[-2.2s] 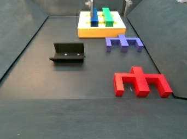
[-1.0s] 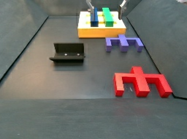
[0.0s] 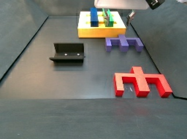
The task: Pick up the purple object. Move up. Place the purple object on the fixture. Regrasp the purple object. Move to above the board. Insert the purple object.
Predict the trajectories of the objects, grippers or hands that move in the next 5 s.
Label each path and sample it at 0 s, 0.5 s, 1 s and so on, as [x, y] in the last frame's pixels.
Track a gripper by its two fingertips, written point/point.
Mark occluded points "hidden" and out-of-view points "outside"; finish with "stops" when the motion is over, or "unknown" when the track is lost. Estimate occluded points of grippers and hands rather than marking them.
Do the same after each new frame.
purple three-pronged block: [124, 43] [124, 43] [124, 43] [124, 43] [124, 43] [125, 43] [125, 43] [126, 43] [127, 43] [128, 39] [129, 35]
gripper: [108, 24]/[126, 25] [110, 28]/[128, 29] [110, 33]/[128, 33] [111, 35]/[128, 34] [111, 38]/[128, 37] [113, 38]/[129, 37] [118, 38]/[125, 38] [121, 38]/[128, 38] [121, 39]/[129, 39] [120, 36]/[127, 35] [121, 29]/[130, 29]

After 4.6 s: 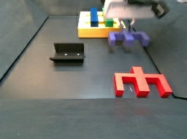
purple three-pronged block: [129, 37] [129, 35] [122, 33] [113, 29] [104, 26] [93, 25] [81, 26] [71, 31] [67, 37] [66, 42] [67, 45]
gripper: [121, 32]/[129, 32] [120, 29]/[129, 29] [113, 28]/[122, 27] [105, 22]/[115, 20] [95, 16]/[105, 15] [86, 16]/[97, 15] [74, 14]/[84, 15] [65, 20]/[76, 21] [61, 25]/[71, 26] [61, 31]/[71, 32] [63, 34]/[72, 35]

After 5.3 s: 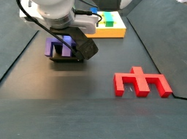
gripper: [62, 35]/[72, 36] [57, 34]/[78, 36] [53, 28]/[75, 30] [52, 30]/[75, 31] [55, 31]/[77, 31] [56, 29]/[78, 29] [52, 27]/[75, 28] [49, 24]/[72, 26] [52, 26]/[74, 29] [55, 33]/[77, 36] [55, 36]/[76, 39]

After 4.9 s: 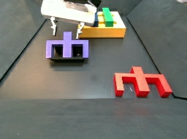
purple three-pronged block: [67, 47] [67, 47] [67, 47] [65, 46] [64, 44] [63, 44] [62, 44] [57, 21] hidden hidden hidden
gripper: [55, 36]/[76, 39] [54, 36]/[76, 40] [54, 36]/[75, 39] [54, 36]/[75, 39] [60, 35]/[70, 36] [60, 35]/[70, 36] [59, 35]/[69, 36] [53, 8]/[65, 10] outside outside outside

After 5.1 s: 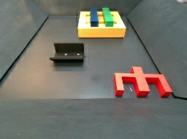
purple three-pronged block: hidden hidden hidden hidden hidden [100, 3] [99, 2] [99, 1] [98, 0] [97, 0] [97, 0]

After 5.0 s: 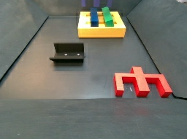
purple three-pronged block: [97, 0] [98, 1] [100, 2] [101, 2] [100, 2] [100, 2] [101, 4] [101, 6] [101, 6] stops
gripper: outside outside outside outside outside outside outside outside outside outside/[104, 0] outside/[104, 0]

